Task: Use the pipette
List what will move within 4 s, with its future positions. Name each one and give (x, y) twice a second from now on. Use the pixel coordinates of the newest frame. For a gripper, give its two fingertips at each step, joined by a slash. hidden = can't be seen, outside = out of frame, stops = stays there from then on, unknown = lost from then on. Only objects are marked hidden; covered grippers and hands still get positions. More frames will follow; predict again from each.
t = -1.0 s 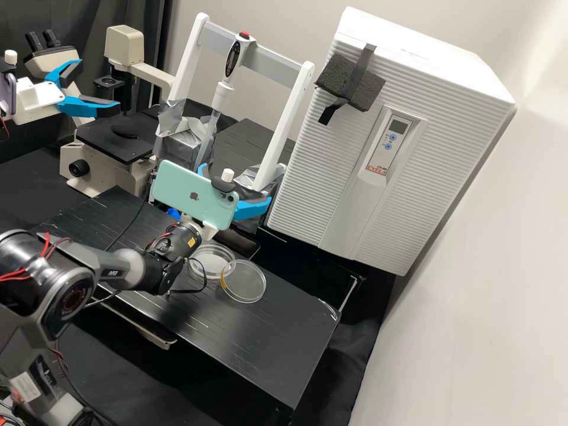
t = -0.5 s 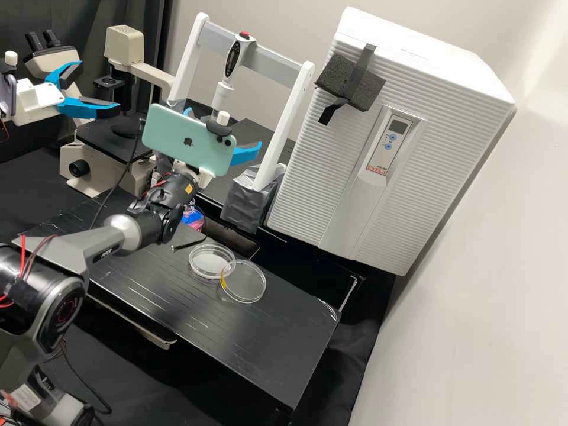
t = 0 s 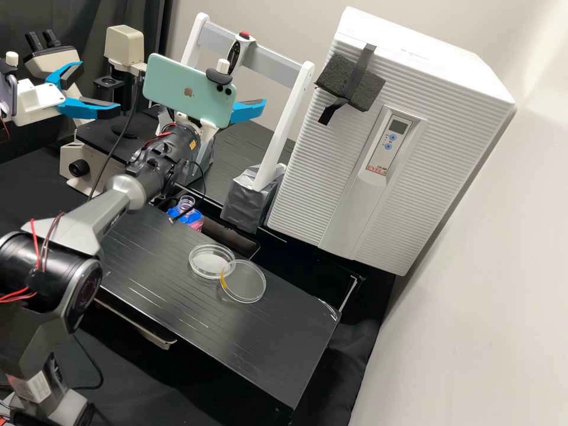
robot's right gripper: (263, 103)/(196, 71) (261, 103)/(199, 75) (244, 96)/(225, 87) (245, 98)/(226, 90) (245, 101)/(226, 92) (243, 100)/(224, 92) (243, 100)/(224, 91) (239, 96)/(220, 87) (239, 92)/(220, 83)

